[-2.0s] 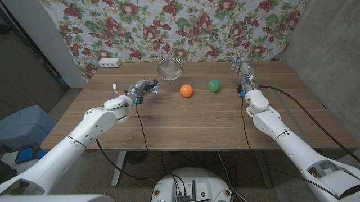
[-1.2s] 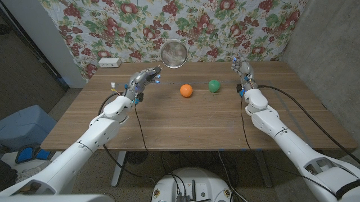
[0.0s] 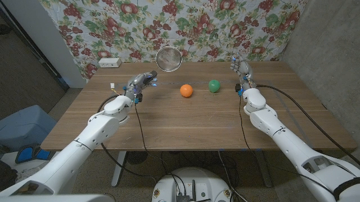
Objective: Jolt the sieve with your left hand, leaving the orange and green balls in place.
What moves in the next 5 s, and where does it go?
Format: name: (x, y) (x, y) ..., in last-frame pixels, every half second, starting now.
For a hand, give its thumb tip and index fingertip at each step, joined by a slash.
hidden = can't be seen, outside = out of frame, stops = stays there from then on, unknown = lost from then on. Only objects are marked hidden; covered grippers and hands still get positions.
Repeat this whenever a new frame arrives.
metal sieve with black handle: (164, 64) (160, 72) (159, 75) (161, 74) (164, 66) (170, 60) (172, 60) (171, 62) (166, 67) (163, 72) (163, 74)
left robot hand: (152, 75)/(156, 80) (150, 81)/(153, 85) (149, 83)/(152, 87) (151, 82)/(154, 86) (153, 76)/(156, 81) (156, 71)/(160, 75) (158, 71)/(161, 75) (157, 72)/(160, 77) (154, 77)/(158, 81) (152, 81)/(156, 85) (153, 82)/(156, 86)

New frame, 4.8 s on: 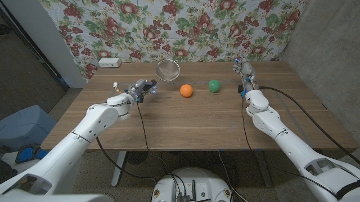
metal sieve with black handle: (163, 75) (164, 72) (165, 65) (168, 61) (169, 59) (165, 63) (162, 70) (161, 74) (164, 70) (168, 64) (172, 61)
left robot hand: (152, 82)/(156, 87) (153, 81)/(156, 85) (154, 75)/(157, 80) (155, 72)/(158, 77) (156, 70)/(159, 75) (153, 74)/(157, 78) (151, 79)/(154, 83) (151, 82)/(155, 86) (153, 79)/(156, 84) (155, 74)/(159, 79) (158, 71)/(161, 76)

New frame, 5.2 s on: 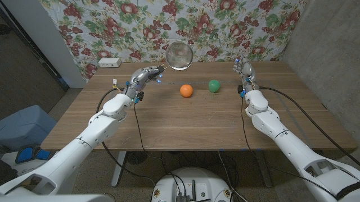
metal sieve with black handle: (173, 61) (170, 62) (165, 67) (161, 74) (161, 77) (165, 72) (168, 68) (171, 66) (174, 63) (171, 64) (165, 68)
left robot hand: (159, 70)/(161, 75) (157, 72)/(160, 77) (154, 76)/(157, 81) (151, 81)/(154, 86) (150, 83)/(153, 88) (152, 79)/(155, 84) (154, 76)/(157, 81) (156, 73)/(159, 79) (158, 71)/(161, 77) (156, 72)/(159, 78) (153, 76)/(156, 81)

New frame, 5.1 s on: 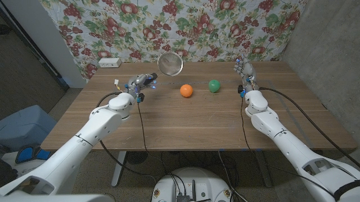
metal sieve with black handle: (164, 68) (162, 71) (161, 72) (161, 75) (161, 78) (160, 80) (161, 83) (161, 86) stops
left robot hand: (152, 76)/(156, 81) (151, 79)/(154, 84) (151, 80)/(154, 85) (151, 82)/(154, 87) (151, 85)/(155, 90) (151, 87)/(154, 92) (151, 89)/(154, 93) (151, 90)/(154, 95) (151, 90)/(154, 96) (151, 87)/(152, 96) (152, 84)/(149, 95)

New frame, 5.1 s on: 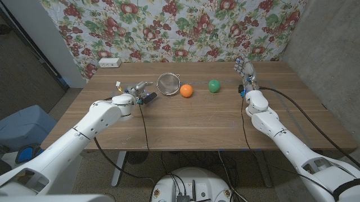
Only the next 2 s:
left robot hand: (152, 83)/(148, 94) (153, 77)/(143, 80) (153, 70)/(140, 67) (152, 65)/(142, 62) (150, 62)/(145, 60)

